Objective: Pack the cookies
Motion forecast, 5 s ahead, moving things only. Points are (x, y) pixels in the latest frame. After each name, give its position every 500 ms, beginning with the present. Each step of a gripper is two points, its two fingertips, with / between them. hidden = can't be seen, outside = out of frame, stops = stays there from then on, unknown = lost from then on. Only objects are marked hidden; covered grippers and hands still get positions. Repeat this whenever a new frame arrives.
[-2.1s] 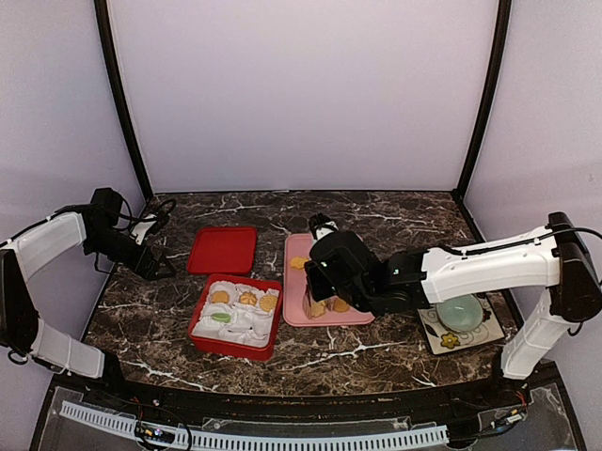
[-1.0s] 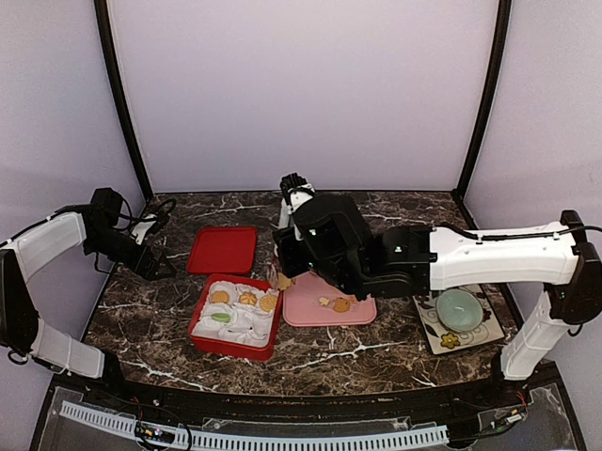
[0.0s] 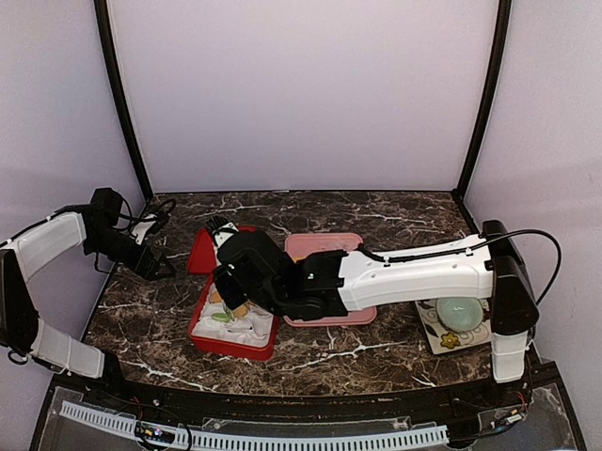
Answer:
metal tongs: (231, 279) (271, 266) (316, 251) (347, 247) (344, 251) (339, 250) (324, 246) (276, 251) (252, 282) (250, 282) (254, 276)
round yellow dotted biscuit: hidden hidden hidden (340, 283) (342, 282) (339, 281) (325, 280) (281, 289) (263, 317) (262, 321) (262, 324)
robot's right gripper: (216, 272)/(231, 263) (220, 271)/(239, 261) (303, 219)/(322, 214) (340, 230)/(358, 226) (334, 234)/(352, 231) (336, 238)/(351, 235) (317, 231)/(332, 227) (258, 241)/(275, 233) (240, 274)/(254, 265) (237, 276)/(252, 267) (237, 273)/(257, 262)

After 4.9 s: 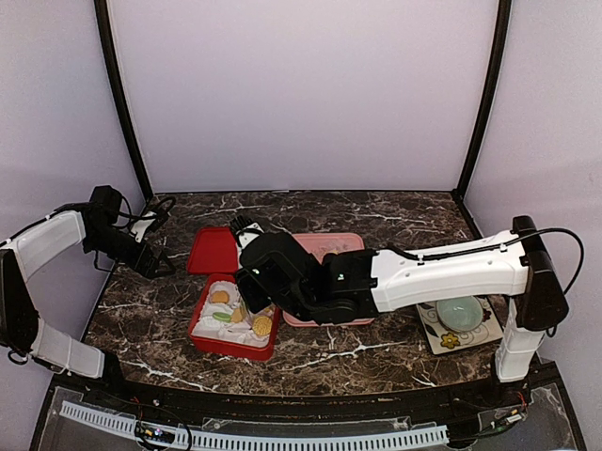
metal tongs: (249, 283) (269, 257) (322, 225) (322, 235) (317, 237) (306, 244) (309, 243) (309, 244) (309, 245) (315, 246) (316, 248)
round tan cookie: hidden hidden (317, 269) (317, 269) (314, 271) (308, 276) (311, 276) stops
robot's right gripper: (237, 274)/(256, 263) (259, 249)/(278, 240) (318, 208)/(336, 205) (314, 223)/(330, 220) (309, 220)/(325, 217) (297, 232)/(313, 229) (301, 230)/(317, 227) (296, 233)/(313, 229) (299, 234)/(316, 229) (306, 233)/(323, 230) (308, 235)/(325, 231)

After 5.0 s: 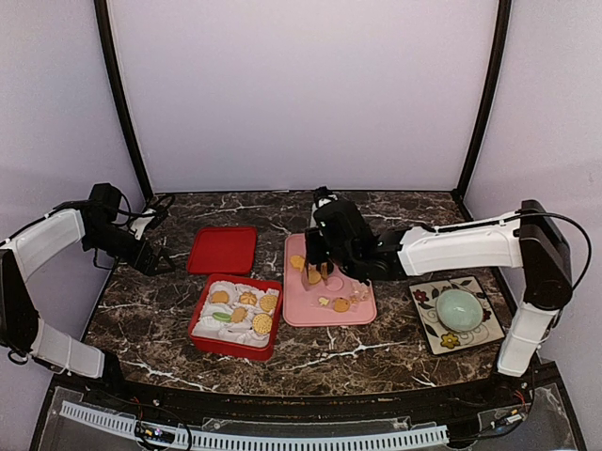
metal tongs: (316, 248) (310, 246) (306, 246) (293, 250) (244, 260) (201, 274) (193, 296) (191, 293) (212, 278) (274, 233) (303, 228)
round tan cookie: (313, 277) (312, 277) (311, 277) (302, 280) (255, 295) (214, 311) (210, 327) (206, 328) (209, 333) stops
robot's right gripper: (308, 235)/(325, 232) (301, 231)/(318, 228) (295, 231)/(310, 227) (292, 233)/(305, 229) (266, 231)/(279, 225) (187, 268)/(200, 259) (178, 284)/(190, 275) (176, 284)/(191, 274) (183, 277)/(199, 267) (262, 205)/(278, 200) (295, 208)/(310, 205)

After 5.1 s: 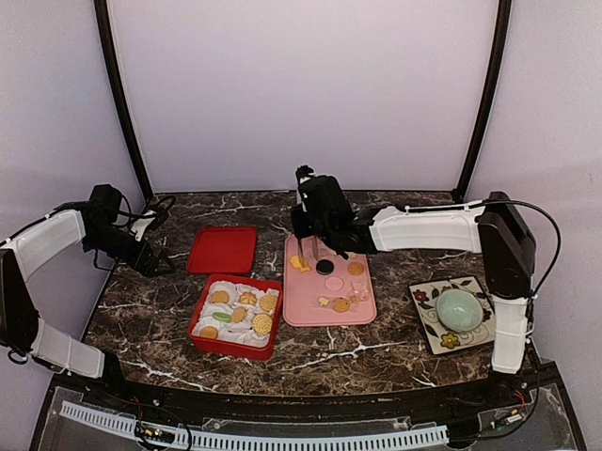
metal tongs: (305, 229) (312, 231) (320, 233) (324, 235) (323, 235) (304, 238) (271, 242) (230, 273) (221, 292) (221, 292) (232, 280)
black sandwich cookie: (325, 267) (325, 267) (325, 267) (327, 265) (327, 266) (310, 271) (282, 279) (244, 309) (238, 325) (237, 325) (233, 331)
robot's right gripper: (295, 212)/(310, 208) (297, 211)/(311, 207) (312, 211)/(327, 208) (316, 217)/(331, 213) (313, 220)/(329, 216) (315, 218)/(327, 215) (264, 227)/(279, 220) (216, 267)/(230, 259) (208, 281)/(222, 272) (206, 282)/(222, 272) (203, 282)/(222, 270)

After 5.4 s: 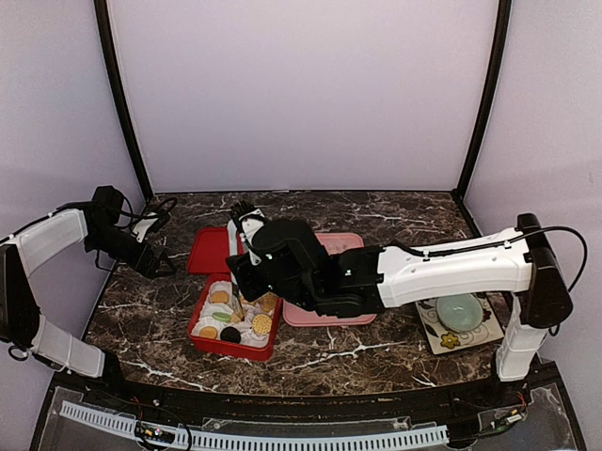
metal tongs: (240, 271) (286, 258) (332, 245) (332, 251) (333, 251) (294, 254) (250, 272) (246, 290) (246, 295) (247, 297) (250, 288)
round pink cookie: hidden hidden (334, 284) (334, 284) (333, 283) (300, 291) (260, 313) (258, 329) (257, 334) (255, 336) (254, 339)
robot's right gripper: (229, 260)/(247, 250) (303, 229)/(321, 225) (328, 228)/(345, 224) (323, 236)/(340, 233) (326, 234)/(339, 232) (280, 235)/(295, 229) (237, 266)/(252, 258) (233, 280)/(247, 272) (233, 284)/(247, 277) (235, 287)/(250, 279) (235, 286)/(254, 276)

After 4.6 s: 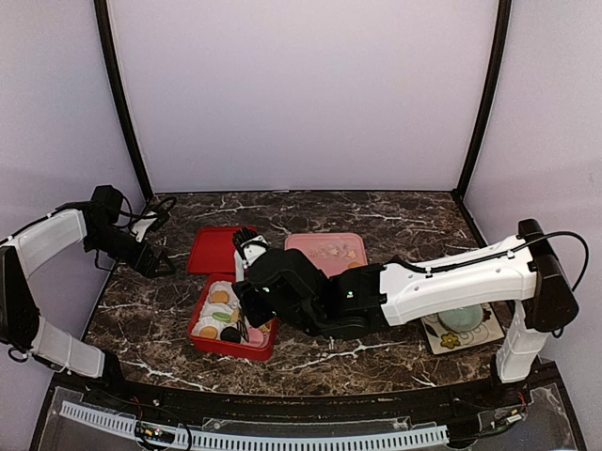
metal tongs: (247, 297) (251, 285) (325, 216) (356, 253) (370, 271) stops
red square lid: (222, 250) (222, 250) (222, 250) (222, 250) (222, 250) (222, 250) (222, 250) (222, 250) (221, 251) (223, 223) (224, 191)
robot's left gripper: (155, 258)/(174, 271) (155, 258)/(174, 271) (155, 259)/(174, 271) (156, 258)/(174, 271) (156, 258)/(175, 271) (161, 264)/(180, 274) (172, 246)/(186, 248) (184, 254)/(196, 255) (193, 247)/(194, 248) (193, 211)/(194, 211) (192, 190)/(193, 190)
robot's right gripper: (234, 287)/(253, 277) (240, 273)/(259, 264) (338, 194)/(352, 198) (376, 237)/(386, 245) (382, 254)/(394, 265) (378, 250)/(394, 269) (368, 211)/(388, 227) (350, 214)/(372, 223) (342, 214)/(363, 221) (295, 212)/(318, 218) (246, 218)/(267, 223)

